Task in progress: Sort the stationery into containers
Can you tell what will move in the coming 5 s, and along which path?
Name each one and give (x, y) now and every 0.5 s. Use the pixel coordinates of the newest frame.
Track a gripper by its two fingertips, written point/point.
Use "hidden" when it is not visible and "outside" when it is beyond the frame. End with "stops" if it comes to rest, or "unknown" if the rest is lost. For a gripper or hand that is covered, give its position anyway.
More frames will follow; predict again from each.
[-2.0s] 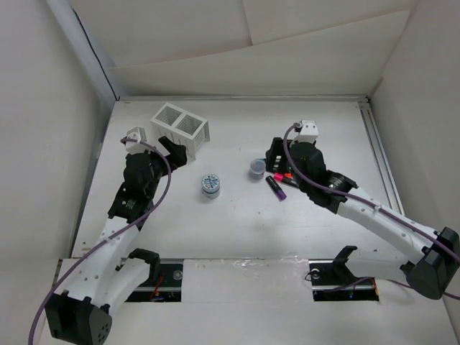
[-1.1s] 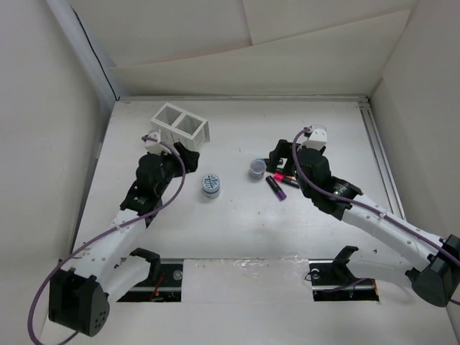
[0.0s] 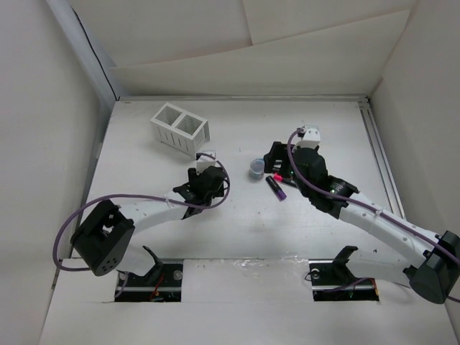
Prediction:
robot's left gripper: (202, 184)/(217, 184) (191, 134)/(207, 129) (165, 113)/(179, 105) (161, 113)/(175, 106) (161, 118)/(176, 110) (196, 114)/(213, 109) (245, 169)/(264, 172) (250, 167)/(269, 170) (244, 168)/(258, 171) (187, 113)/(202, 106) (163, 113)/(176, 106)
robot's right gripper: (265, 155)/(290, 156) (264, 156)/(289, 157) (263, 157)/(288, 157) (262, 158)/(287, 157) (262, 158)/(287, 157) (273, 156)/(286, 157) (282, 151)/(303, 155) (281, 152)/(305, 156) (280, 152)/(304, 156) (277, 154)/(300, 157) (273, 156)/(296, 158)

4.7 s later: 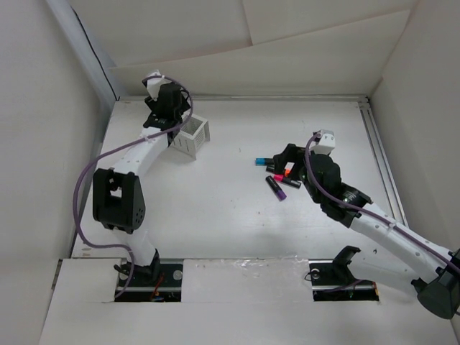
purple-capped highlighter: (276, 188) (276, 188) (276, 188) (276, 188) (276, 188) (276, 188) (274, 188) (273, 188) (266, 184) (256, 178) (245, 186)
robot's left gripper: (167, 109)/(181, 101) (163, 115)/(176, 108) (158, 117)/(177, 107) (183, 110)/(188, 107) (243, 171)/(249, 171) (229, 170)/(238, 170) (221, 169)/(231, 168) (210, 173)/(220, 170) (215, 176)/(228, 173) (224, 175)/(236, 173) (232, 175)/(242, 173)
robot's right gripper: (275, 155)/(298, 158) (273, 156)/(296, 158) (271, 156)/(295, 158) (283, 156)/(288, 157) (283, 157)/(301, 160) (276, 181)/(294, 184) (274, 190)/(289, 192) (267, 192)/(281, 193) (267, 191)/(273, 192) (254, 184)/(260, 183) (244, 191)/(249, 190)

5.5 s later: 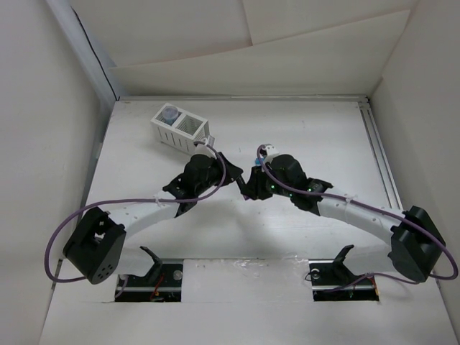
purple-capped highlighter: (242, 187) (234, 177) (214, 149) (202, 135) (194, 128) (186, 122) hidden hidden (194, 130) stops
pink-capped highlighter: hidden hidden hidden hidden hidden hidden (287, 180) (287, 180) (285, 182) (277, 187) hidden
robot's left gripper: (238, 171)/(242, 170) (236, 167)/(239, 167) (208, 136)/(212, 135) (178, 101)/(181, 98) (173, 104)/(177, 102) (175, 105)/(179, 103) (180, 113)/(190, 109) (221, 138)/(229, 136) (220, 154)/(228, 152) (218, 159)/(226, 158) (216, 159)/(224, 158)
robot's right gripper: (241, 191)/(246, 189) (237, 190)/(249, 186) (245, 179)/(261, 173) (251, 186)/(269, 181) (252, 185)/(270, 180) (253, 184)/(271, 180) (266, 174)/(284, 174) (283, 169)/(303, 175) (277, 173)/(297, 179) (263, 185)/(280, 188) (261, 189)/(275, 191)

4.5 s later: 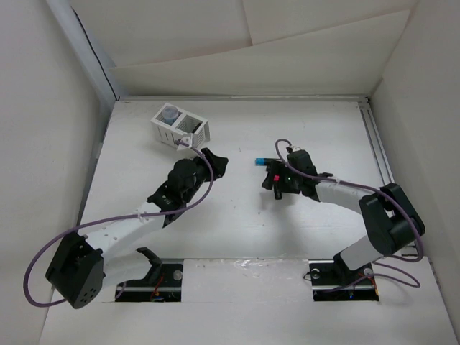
pink-capped highlighter: (277, 187) hidden hidden hidden (253, 190) (244, 187) (241, 187) (239, 186) (221, 160) (203, 133) (192, 121)
robot's left gripper: (218, 159)/(226, 158) (216, 159)/(224, 158) (215, 161)/(223, 160) (212, 163)/(220, 162) (216, 169)/(229, 166) (229, 174)/(242, 172) (236, 173)/(242, 172) (239, 171)/(243, 170) (235, 170)/(240, 169) (204, 124)/(209, 122) (178, 106)/(184, 103)
robot's right gripper: (263, 185)/(280, 188) (261, 189)/(275, 191) (258, 185)/(269, 187) (257, 196)/(262, 196) (252, 194)/(256, 194) (245, 196)/(249, 194) (243, 196)/(247, 195) (240, 194)/(244, 192) (232, 193)/(250, 186) (244, 185)/(264, 178) (253, 183)/(272, 178)

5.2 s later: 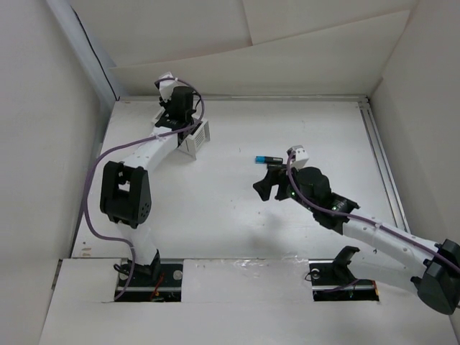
orange-capped highlighter: (281, 167) (281, 167) (281, 167) (281, 167) (278, 167) (274, 167) (261, 169) (260, 170) (257, 171) (254, 173) (253, 179)
robot's left gripper: (176, 108)/(182, 105) (175, 111)/(183, 107) (181, 118)/(188, 114) (206, 154)/(212, 152) (208, 158)/(214, 157) (207, 160)/(213, 160) (205, 159)/(211, 159) (205, 160)/(212, 160) (205, 160)/(211, 160) (204, 160)/(211, 160) (204, 164)/(211, 163)
robot's right gripper: (254, 184)/(273, 179) (260, 179)/(280, 176) (283, 173)/(285, 174) (282, 161)/(299, 167) (276, 160)/(295, 166) (270, 160)/(287, 165) (257, 179)/(273, 181) (260, 172)/(281, 173) (257, 172)/(273, 172) (253, 177)/(259, 177) (252, 182)/(258, 181)

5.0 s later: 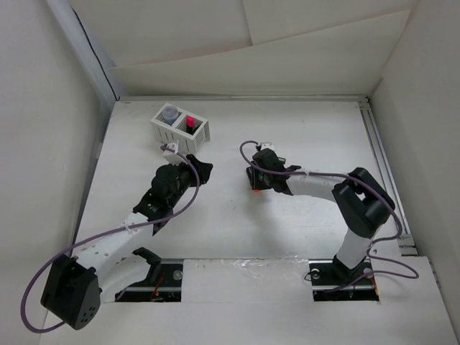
orange-capped highlighter: (253, 180) (242, 183) (231, 184) (226, 185) (220, 169) (198, 117) (190, 116) (183, 115) hidden hidden hidden
robot's left gripper: (204, 165)/(211, 164) (210, 170)/(219, 170) (218, 174)/(227, 173) (224, 169)/(227, 169) (214, 154)/(217, 154) (189, 103)/(192, 101) (172, 106)/(175, 104) (172, 107)/(177, 105) (175, 108)/(186, 103) (208, 129)/(217, 126) (209, 151)/(218, 150)
robot's right gripper: (252, 183)/(258, 183) (242, 187)/(248, 186) (227, 188)/(233, 186) (225, 189)/(231, 187) (222, 185)/(242, 178) (243, 181)/(263, 175) (247, 181)/(267, 176) (249, 178)/(269, 173) (262, 173)/(262, 173) (268, 166)/(287, 170) (270, 155)/(290, 160)

